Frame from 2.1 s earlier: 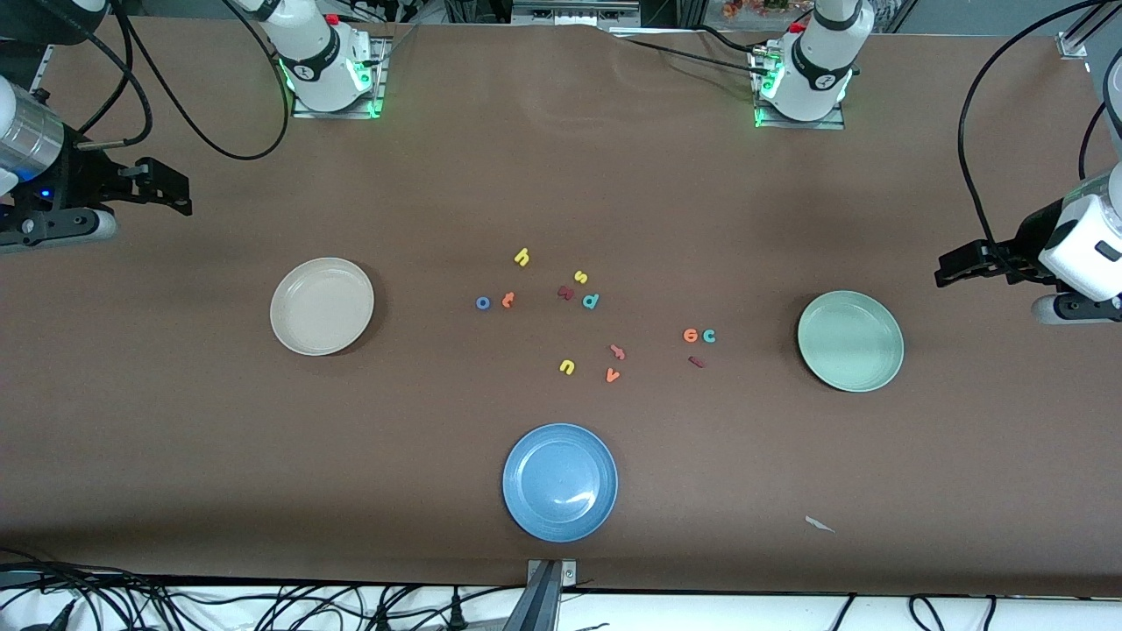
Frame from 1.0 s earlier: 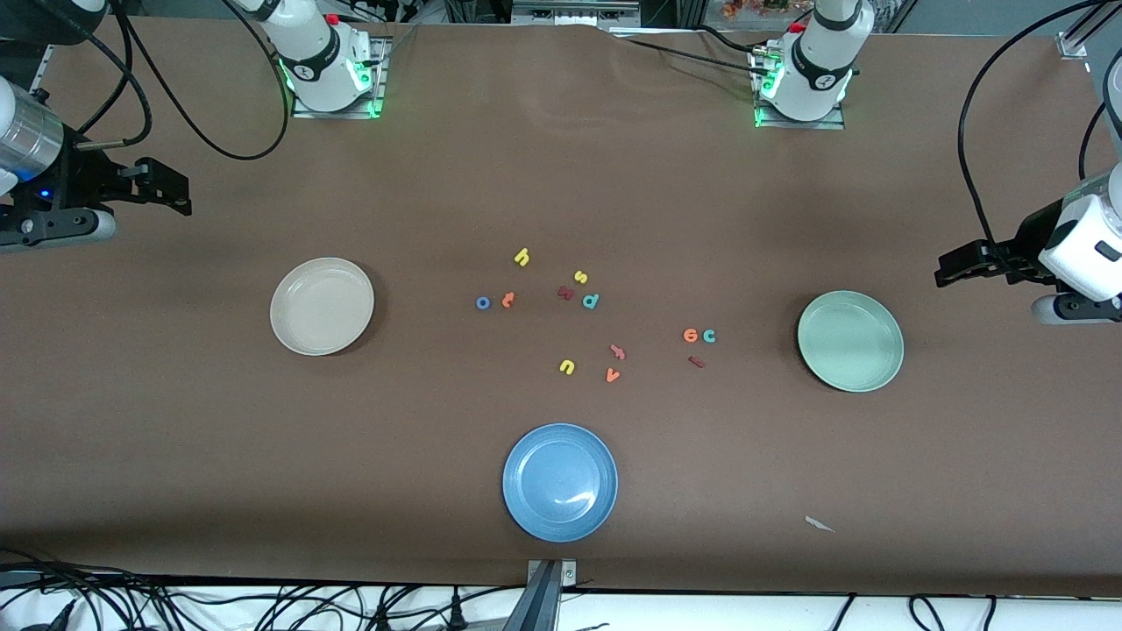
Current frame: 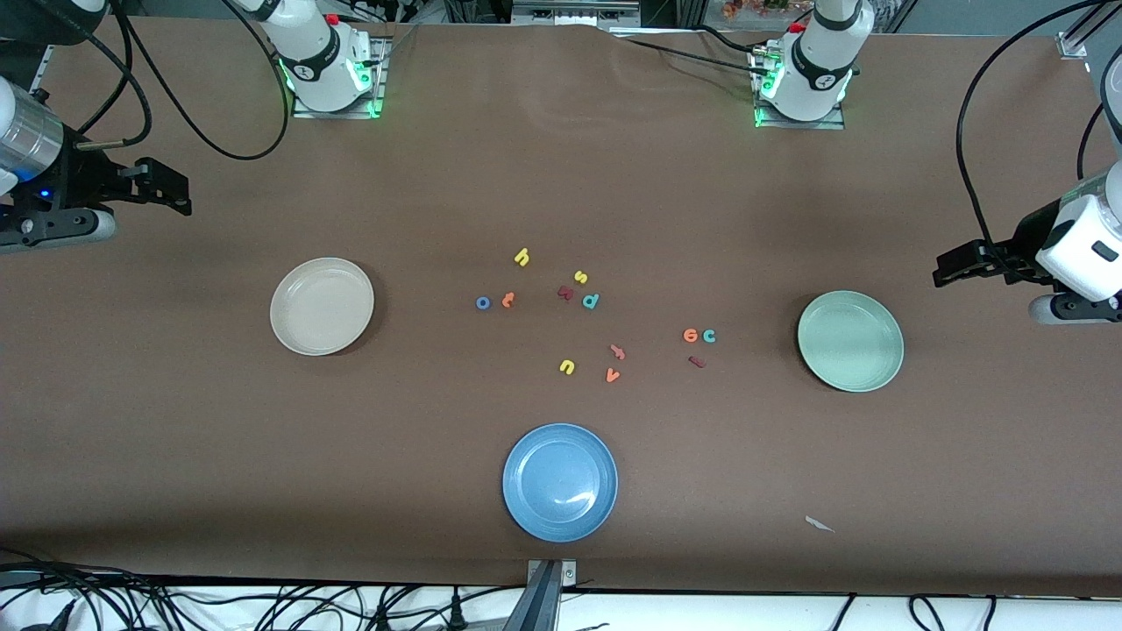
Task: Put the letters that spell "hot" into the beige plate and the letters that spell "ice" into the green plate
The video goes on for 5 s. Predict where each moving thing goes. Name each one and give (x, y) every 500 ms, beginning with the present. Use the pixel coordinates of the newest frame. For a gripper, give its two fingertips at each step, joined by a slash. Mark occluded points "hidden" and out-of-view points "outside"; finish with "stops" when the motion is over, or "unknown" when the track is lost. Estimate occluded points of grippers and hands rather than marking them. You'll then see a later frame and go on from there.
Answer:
robot's left gripper: (937, 279)/(1002, 277) (937, 280)/(1002, 277) (937, 280)/(1002, 277) (928, 280)/(992, 278) (905, 287)/(967, 286) (829, 296)/(888, 294) (768, 318)/(821, 314) (733, 338)/(779, 330) (707, 341)/(749, 334) (699, 336)/(734, 329) (698, 341)/(725, 335)

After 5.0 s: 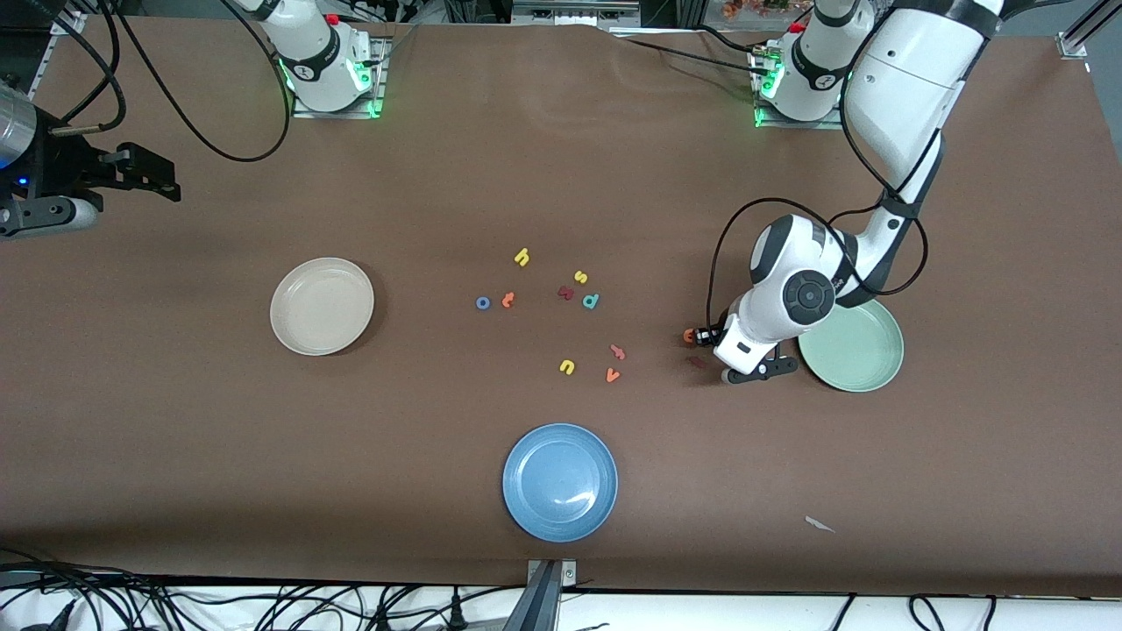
robot's left gripper: (698, 341)/(725, 336) (700, 341)/(721, 336) (698, 339)/(713, 335) (701, 337)/(712, 335) (754, 325)/(766, 323) (848, 308)/(860, 308) (852, 308)/(863, 308) (846, 317)/(879, 317) (804, 337)/(851, 328) (724, 376)/(763, 351) (686, 392)/(721, 365)
robot's right gripper: (106, 204)/(176, 195) (103, 206)/(174, 196) (100, 206)/(171, 198) (97, 207)/(168, 199) (129, 214)/(198, 202) (192, 243)/(257, 231) (286, 267)/(346, 258) (371, 260)/(426, 254) (418, 265)/(468, 264) (431, 278)/(479, 276) (450, 287)/(496, 281)

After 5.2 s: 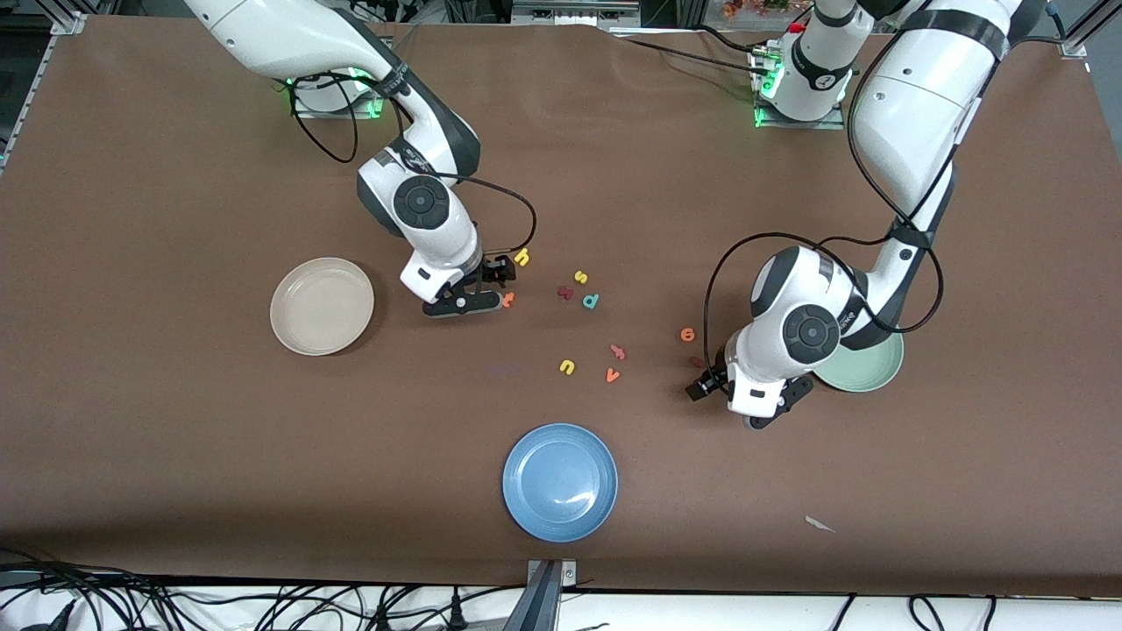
robot's left gripper: (692, 387)/(728, 361) (700, 381)/(727, 348) (689, 372)/(711, 344) (685, 367)/(697, 351) (689, 361)/(692, 357) (712, 351)/(716, 348) (799, 316)/(804, 314) (834, 310)/(839, 309) (814, 317)/(844, 310) (743, 334)/(785, 317) (668, 348)/(703, 325)
robot's right gripper: (454, 290)/(499, 284) (456, 296)/(501, 289) (457, 298)/(496, 291) (464, 295)/(498, 289) (463, 299)/(496, 291) (464, 305)/(497, 298) (470, 303)/(499, 296) (476, 304)/(493, 300) (474, 308)/(487, 305) (426, 307)/(440, 304) (338, 305)/(352, 300)

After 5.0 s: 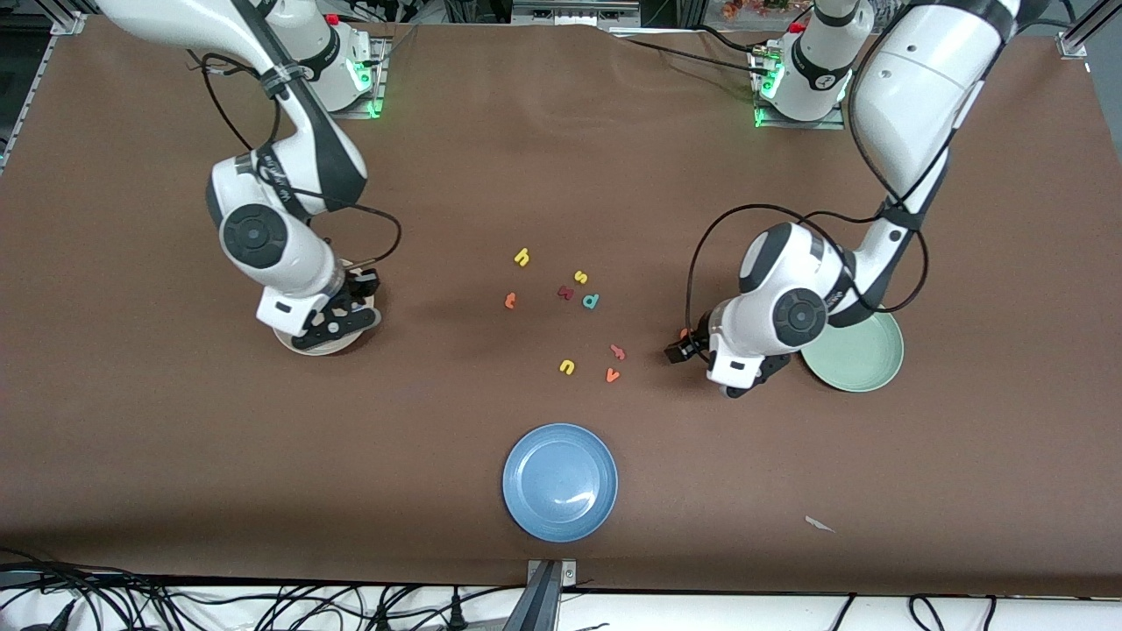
orange letter e: (687, 335) hidden hidden hidden hidden hidden hidden hidden hidden (857, 328) (857, 328)
robot's left gripper: (671, 348)/(707, 325) (666, 347)/(699, 326) (669, 344)/(694, 327) (672, 343)/(691, 329) (673, 342)/(689, 331) (677, 340)/(688, 332) (733, 340)/(745, 332) (830, 329)/(845, 324) (867, 322)/(881, 319) (860, 328)/(890, 322) (904, 320)/(956, 309)
robot's right gripper: (345, 305)/(359, 301) (311, 305)/(334, 296) (314, 306)/(357, 293) (400, 299)/(443, 293) (458, 291)/(499, 291) (484, 294)/(523, 296) (487, 295)/(520, 298) (499, 294)/(526, 296) (498, 300)/(514, 301) (502, 302)/(511, 302) (459, 309)/(468, 310)

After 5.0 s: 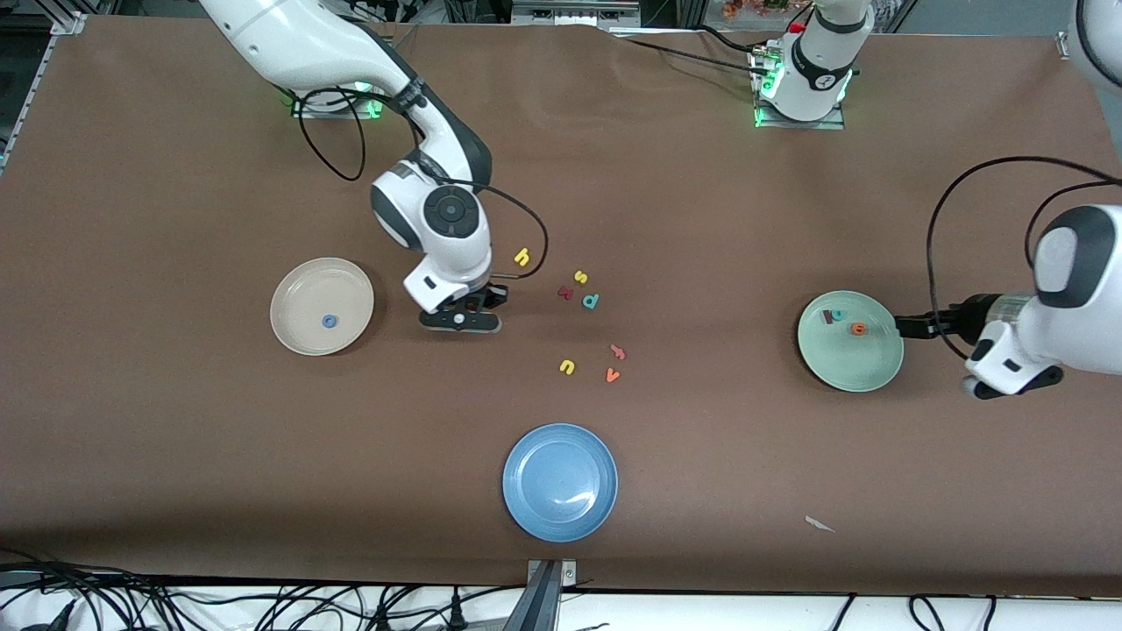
orange letter t: hidden (370, 314) hidden hidden (347, 310) stops
robot's left gripper: (898, 321)/(949, 310) (938, 309)/(996, 297) (949, 311)/(1009, 300) (943, 314)/(1005, 304) (938, 319)/(1001, 308) (947, 320)/(1007, 309) (953, 323)/(1015, 315) stops
robot's right gripper: (467, 310)/(476, 310) (365, 310)/(375, 309) (317, 303)/(327, 300) (314, 299)/(348, 290) (375, 282)/(417, 278) (452, 262)/(491, 265) (482, 257)/(519, 269) (500, 256)/(534, 272) stops

